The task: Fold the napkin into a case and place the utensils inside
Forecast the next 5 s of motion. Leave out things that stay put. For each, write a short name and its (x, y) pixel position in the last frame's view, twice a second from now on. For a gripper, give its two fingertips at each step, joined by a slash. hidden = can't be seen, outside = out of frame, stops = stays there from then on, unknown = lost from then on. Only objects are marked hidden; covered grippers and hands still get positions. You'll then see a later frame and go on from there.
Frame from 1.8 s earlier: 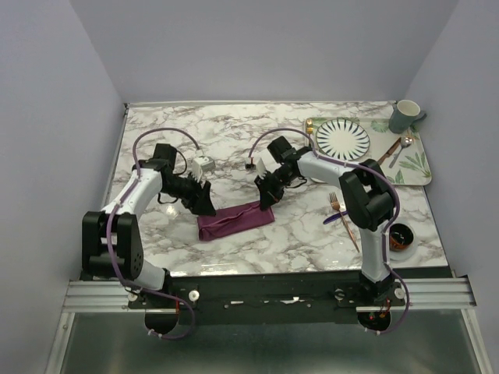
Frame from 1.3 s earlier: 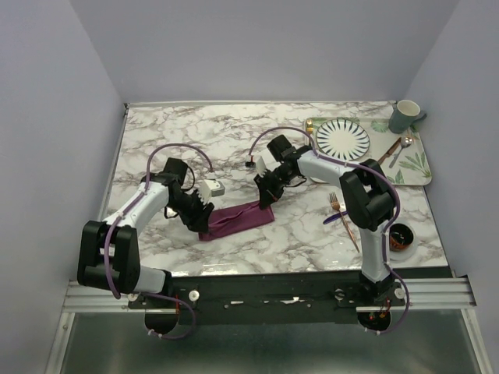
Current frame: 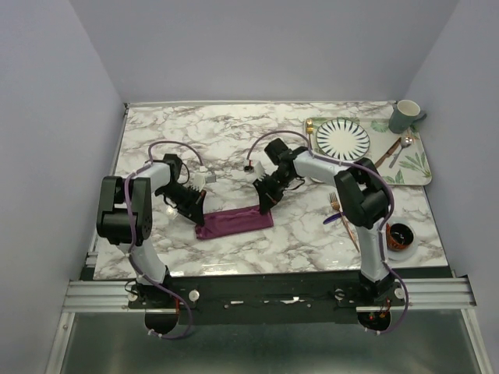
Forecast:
robot's left gripper: (204, 224)/(204, 224) (207, 197)/(212, 207) (233, 207)/(238, 213) (243, 210)/(248, 214) (253, 208)/(258, 212) (256, 210)/(259, 213) (258, 212)/(258, 212) (257, 215)/(257, 215) (249, 226)/(249, 226) stops

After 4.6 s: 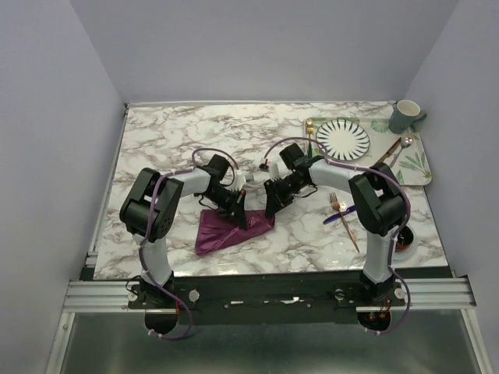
purple napkin: (230, 228) (231, 227) (231, 226) (231, 226) (231, 226) (233, 224) (233, 223) (233, 222) (233, 220) (235, 217) (234, 216)
robot's left gripper: (248, 228)/(248, 228) (248, 228)/(248, 228) (249, 228)/(249, 228) (249, 228)/(249, 228) (248, 227)/(248, 227) (251, 221)/(251, 221) (250, 222)/(250, 222) (248, 223)/(248, 223) (250, 219)/(250, 219) (255, 215)/(255, 215) (248, 211)/(251, 211)

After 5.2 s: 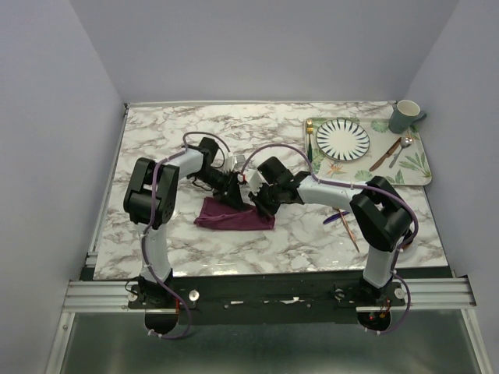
purple napkin: (234, 216) (234, 216) (234, 216) (234, 216) (235, 215) (236, 214) (237, 214) (238, 212) (240, 211) stops
robot's left gripper: (240, 209)/(244, 208) (231, 215)/(236, 215) (232, 213)/(237, 213) (230, 215)/(234, 216) (233, 214)/(233, 214) (234, 212)/(234, 212) (235, 212)/(235, 212) (236, 209)/(236, 209) (240, 208)/(240, 208) stops
robot's right gripper: (259, 214)/(259, 214) (259, 214)/(259, 214) (259, 214)/(259, 214) (260, 214)/(260, 214) (257, 212)/(260, 207) (255, 198)/(258, 194) (248, 198)/(251, 195) (246, 200)/(247, 200) (246, 200)/(246, 200) (247, 199)/(247, 199) (249, 197)/(249, 197)

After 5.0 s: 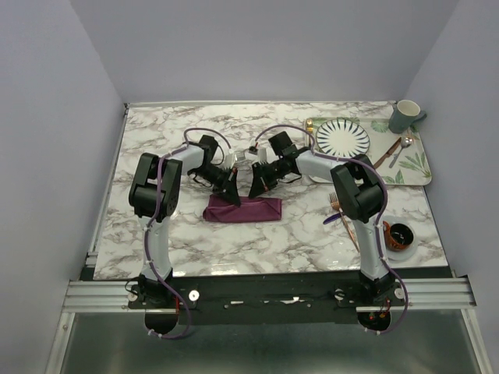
robot's left gripper: (241, 204)/(241, 204) (244, 202)/(244, 202) (244, 200)/(245, 200) (226, 191)/(232, 196) (220, 201)/(226, 206) (226, 206)/(226, 206) (229, 201)/(229, 201) (230, 201)/(230, 201) (230, 199)/(230, 199) (229, 198)/(229, 198) (217, 178)/(224, 180)
robot's right gripper: (249, 197)/(249, 197) (248, 198)/(248, 198) (249, 198)/(249, 198) (249, 199)/(249, 199) (249, 199)/(249, 199) (249, 200)/(249, 200) (248, 201)/(248, 201) (249, 195)/(249, 195) (254, 188)/(255, 187) (252, 204)/(253, 204) (252, 204)/(253, 204)

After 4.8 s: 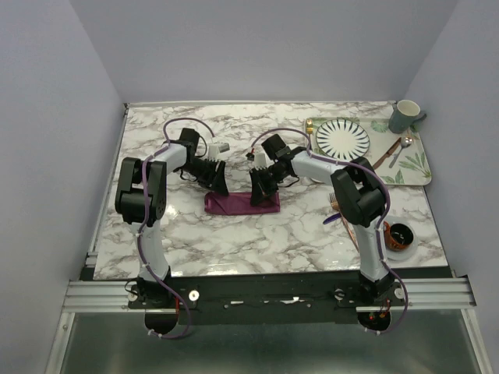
robot's left gripper: (223, 192)/(228, 194) (229, 195)/(235, 195) (231, 211)/(236, 207) (232, 210)/(235, 207) (231, 210)/(234, 207) (230, 209)/(233, 207) (229, 191)/(232, 189) (225, 195)/(227, 193) (224, 191)/(228, 190) (212, 172)/(217, 171) (202, 172)/(207, 170)
robot's right gripper: (252, 204)/(253, 204) (252, 203)/(252, 203) (251, 202)/(252, 201) (245, 211)/(246, 210) (250, 211)/(251, 211) (248, 204)/(249, 205) (249, 206)/(249, 206) (248, 206)/(249, 206) (243, 181)/(248, 177) (240, 183)/(245, 175) (235, 191)/(240, 182)

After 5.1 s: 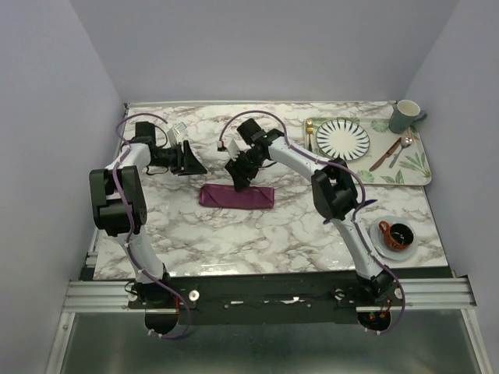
purple napkin: (236, 196) (238, 195) (240, 177) (240, 162) (238, 157) (235, 174) (233, 192) (233, 194) stops
robot's left gripper: (201, 172)/(206, 170) (198, 173)/(203, 171) (189, 168)/(200, 165) (178, 163)/(191, 160) (175, 166)/(188, 162) (168, 172)/(181, 168) (167, 175)/(181, 174) (167, 136)/(187, 143) (211, 180)/(216, 178) (215, 198)/(219, 195) (205, 189)/(211, 188)
robot's right gripper: (236, 191)/(240, 183) (239, 188)/(239, 188) (240, 173)/(240, 173) (246, 158)/(246, 158) (235, 157)/(235, 157) (233, 179)/(233, 179) (230, 207)/(232, 189) (235, 191)/(243, 166) (254, 189)/(258, 183) (254, 207)/(258, 206) (251, 196)/(258, 191)

